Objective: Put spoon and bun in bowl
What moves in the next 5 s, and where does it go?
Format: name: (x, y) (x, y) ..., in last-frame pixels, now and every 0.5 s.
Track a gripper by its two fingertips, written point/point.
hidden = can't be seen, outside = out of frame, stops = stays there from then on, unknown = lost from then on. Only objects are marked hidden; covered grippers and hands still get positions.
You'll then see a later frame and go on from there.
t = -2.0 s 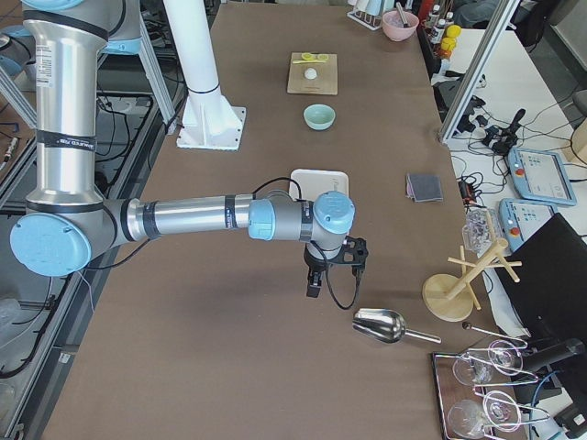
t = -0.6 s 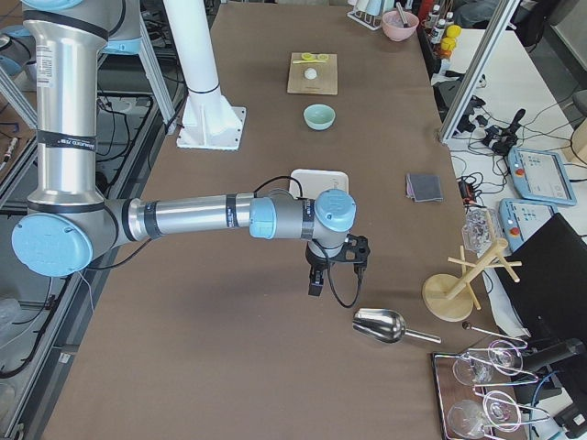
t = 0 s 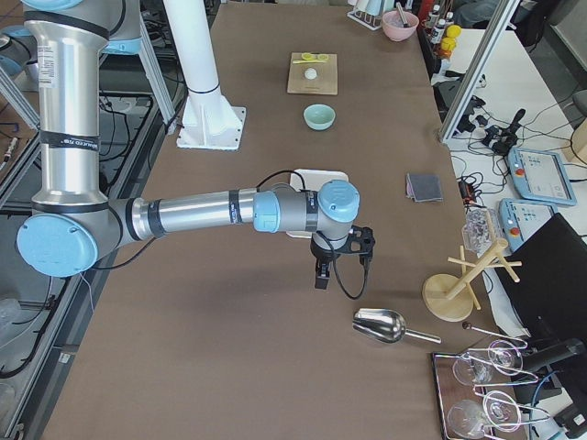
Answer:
white ceramic spoon: hidden hidden (324, 203) (324, 203) (324, 203) (324, 203) (324, 203) (324, 203) (324, 203) (333, 172) (338, 147)
robot's left gripper: outside outside/(339, 4) (347, 3)/(344, 10) (352, 13)/(348, 20) (352, 19)/(348, 27) (352, 27)/(347, 34) (352, 32)/(347, 38) (353, 33)/(347, 40) (353, 34)/(347, 40) (350, 38)/(345, 44) (334, 45)/(328, 51)
robot's right gripper: (322, 253)/(320, 283) (344, 222)/(346, 250) (350, 204)/(357, 228) (347, 183)/(355, 205) (341, 179)/(347, 199) (334, 182)/(339, 201) (329, 189)/(334, 208) (329, 195)/(333, 209) (332, 199)/(333, 202) (342, 175)/(342, 179) (346, 146)/(346, 149)

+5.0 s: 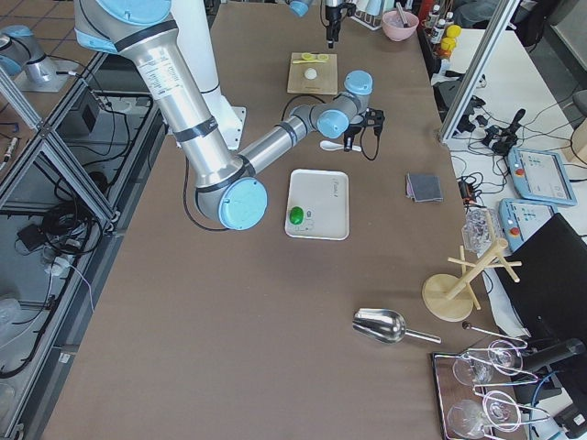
white ceramic spoon: (338, 147) (335, 131) (332, 118) (330, 113) (326, 107) (329, 110) (328, 113) (325, 117) hidden hidden hidden
robot's left gripper: (334, 45)/(328, 51) (320, 61)/(315, 67) (312, 70)/(308, 76) (311, 72)/(310, 74) (315, 64)/(314, 65) (316, 63)/(316, 63) (319, 65)/(319, 65) (322, 78)/(322, 78) (323, 101)/(322, 101) (326, 103)/(326, 105) (337, 81)/(333, 87)
robot's right gripper: (346, 146)/(346, 149) (343, 129)/(343, 132) (340, 119)/(340, 122) (336, 114)/(336, 117) (333, 107)/(332, 111) (339, 107)/(338, 110) (336, 104)/(335, 113) (337, 107)/(335, 126) (336, 132)/(336, 151) (337, 148)/(337, 169) (337, 185)/(340, 207)

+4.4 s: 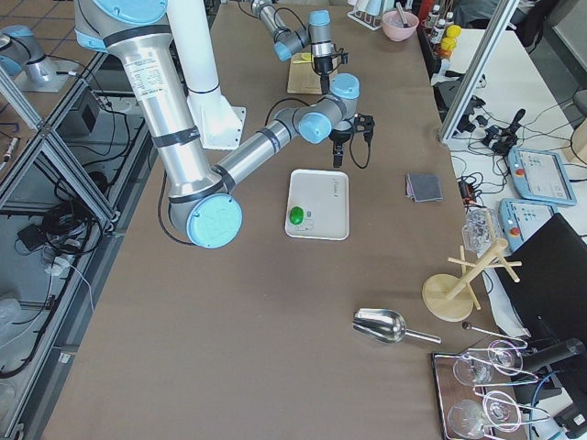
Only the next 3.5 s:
robot's left gripper: (326, 104)/(325, 106) (335, 86)/(331, 91) (352, 46)/(347, 55) outside/(355, 7) outside outside outside outside
robot's right gripper: (337, 146)/(337, 166) (337, 178)/(340, 200) (339, 225)/(345, 250) (342, 263)/(347, 293) (343, 273)/(346, 305) (346, 268)/(349, 300) (343, 259)/(345, 290) (341, 260)/(342, 291)

